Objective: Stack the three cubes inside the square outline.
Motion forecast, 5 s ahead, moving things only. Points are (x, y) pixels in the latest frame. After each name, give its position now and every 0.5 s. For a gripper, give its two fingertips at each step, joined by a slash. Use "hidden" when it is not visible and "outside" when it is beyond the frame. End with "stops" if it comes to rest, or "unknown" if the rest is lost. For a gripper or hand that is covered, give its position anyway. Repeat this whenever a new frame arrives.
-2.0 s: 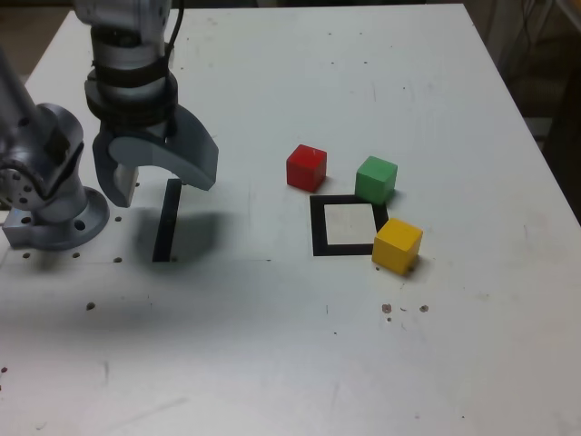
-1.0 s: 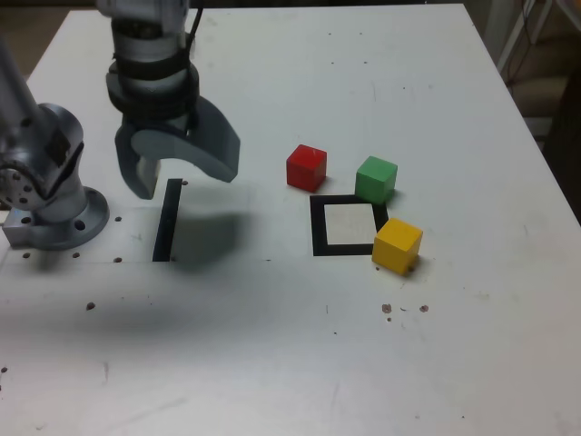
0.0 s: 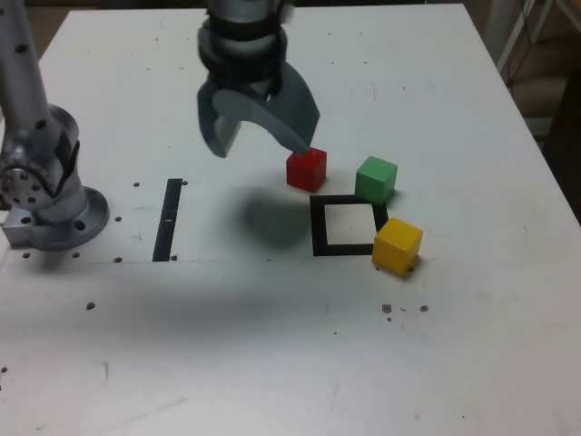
red cube: (307, 168) (305, 168) (304, 168) (300, 168) (288, 165) (292, 172) (307, 184) (322, 196) (333, 205) (340, 212) (344, 212)
gripper: (305, 167)/(231, 147) (321, 172)/(254, 143) (327, 185)/(268, 155) (306, 182)/(275, 165) (297, 178)/(274, 165) (291, 177)/(266, 166) (305, 203)/(276, 195) (335, 211)/(305, 204) (344, 217)/(315, 210) (377, 230)/(322, 216) (395, 230)/(322, 210)

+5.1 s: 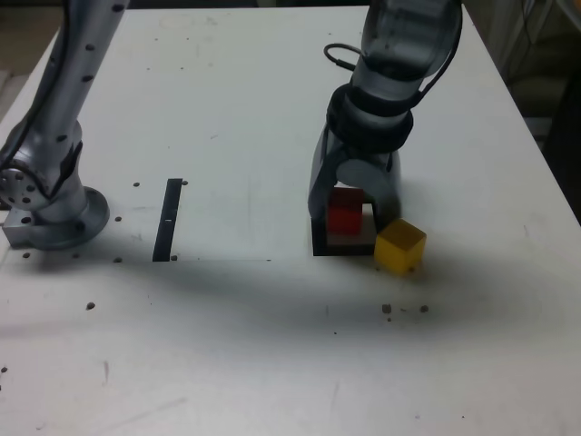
yellow cube: (400, 246) (400, 246) (400, 246) (400, 246) (400, 246) (400, 246) (401, 247) (403, 249) (403, 249) (398, 237) (380, 214)
gripper: (397, 227)/(324, 208) (389, 200)/(312, 183) (426, 209)/(346, 173) (445, 235)/(374, 181) (448, 266)/(381, 207) (448, 287)/(383, 229) (446, 291)/(384, 236) (420, 276)/(389, 251) (412, 269)/(389, 250) (408, 244)/(384, 226) (371, 180)/(343, 167)

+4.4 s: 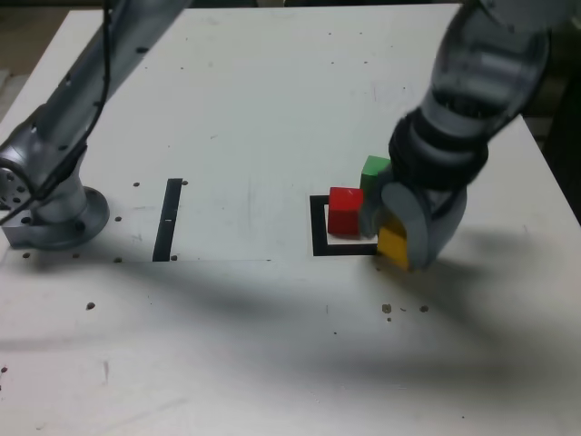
yellow cube: (401, 242) (383, 218) (366, 195) (348, 172) (348, 179) stops
gripper: (412, 259)/(388, 241) (377, 192)/(350, 178) (354, 173)/(326, 165) (359, 188)/(331, 180) (366, 198)/(331, 188) (404, 207)/(327, 185) (385, 177)/(306, 156) (412, 163)/(337, 135) (420, 173)/(350, 142) (415, 198)/(353, 167) (393, 197)/(355, 177)

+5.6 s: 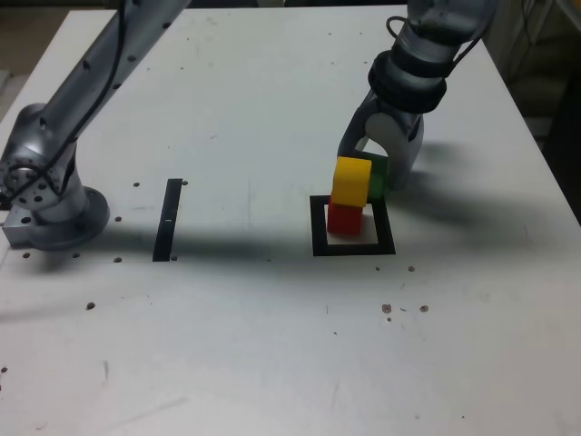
green cube: (369, 175) (364, 165) (356, 136) (350, 116) (345, 115) (344, 122) (348, 140) (351, 154) stops
gripper: (374, 181)/(359, 173) (374, 175)/(359, 167) (371, 141)/(355, 133) (356, 113)/(339, 106) (346, 113)/(327, 108) (354, 132)/(334, 127) (356, 147)/(335, 141) (405, 164)/(326, 138) (402, 157)/(321, 131) (360, 124)/(276, 103) (278, 145)/(196, 123)

